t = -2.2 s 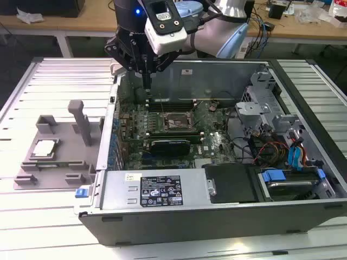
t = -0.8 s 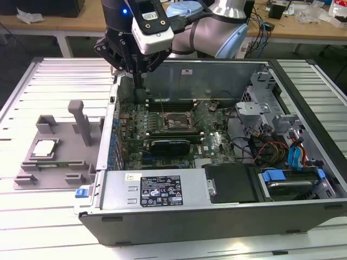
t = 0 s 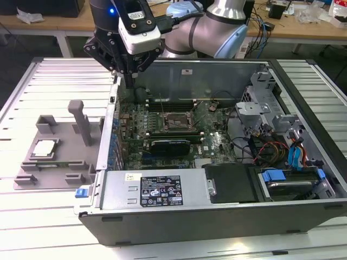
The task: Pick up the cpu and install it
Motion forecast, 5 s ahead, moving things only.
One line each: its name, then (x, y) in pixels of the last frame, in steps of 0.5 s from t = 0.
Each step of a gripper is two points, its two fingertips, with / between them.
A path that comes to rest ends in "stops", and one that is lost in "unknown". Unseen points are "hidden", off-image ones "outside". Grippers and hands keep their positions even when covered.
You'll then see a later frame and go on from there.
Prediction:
gripper: (133, 90)/(133, 90) (129, 90)/(128, 90) (123, 90)/(123, 90) (119, 90)/(119, 90) (115, 90)/(115, 90) (110, 90)/(110, 90) (104, 90)/(104, 90) (100, 90)/(100, 90) (96, 91)/(96, 91) (92, 91)/(92, 91) (89, 91)/(89, 91)

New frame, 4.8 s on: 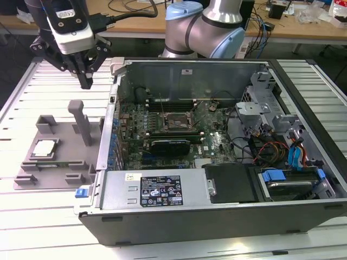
gripper: (91, 91)/(91, 91) (86, 91)/(86, 91) (83, 91)/(83, 91) (78, 91)/(78, 91) (74, 91)/(74, 91) (66, 91)/(65, 91) (57, 92)/(57, 92) (51, 92)/(51, 92) (44, 93)/(43, 93) (42, 93)/(41, 93) (41, 96)/(40, 96)

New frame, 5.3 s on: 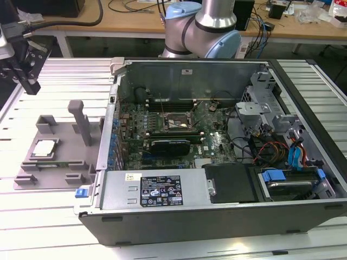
gripper: (40, 97)/(40, 97) (39, 100)/(39, 100) (38, 103)/(38, 103) (36, 106)/(36, 106) (34, 108)/(34, 108) (33, 109)/(33, 109) (32, 110)/(31, 110) (30, 111)/(29, 111) (27, 112)/(27, 112) stops

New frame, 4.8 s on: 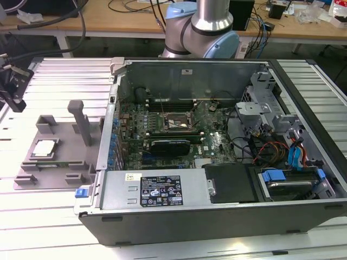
gripper: (27, 113)/(27, 113) (28, 113)/(28, 113) (28, 113)/(28, 113) (28, 113)/(28, 113) (30, 116)/(30, 116) (34, 122)/(34, 122) (37, 127)/(36, 127) (39, 131)/(38, 131) (40, 135)/(40, 135) (42, 138)/(41, 138) (44, 141)/(43, 141)

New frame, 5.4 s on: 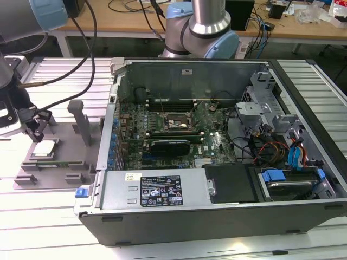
gripper: (44, 142)/(44, 142) (48, 142)/(40, 142) (53, 142)/(35, 142) (53, 144)/(35, 144) (53, 145)/(35, 145) (54, 145)/(34, 145) (57, 145)/(34, 146) (59, 147)/(36, 148) (61, 148)/(38, 149) stops

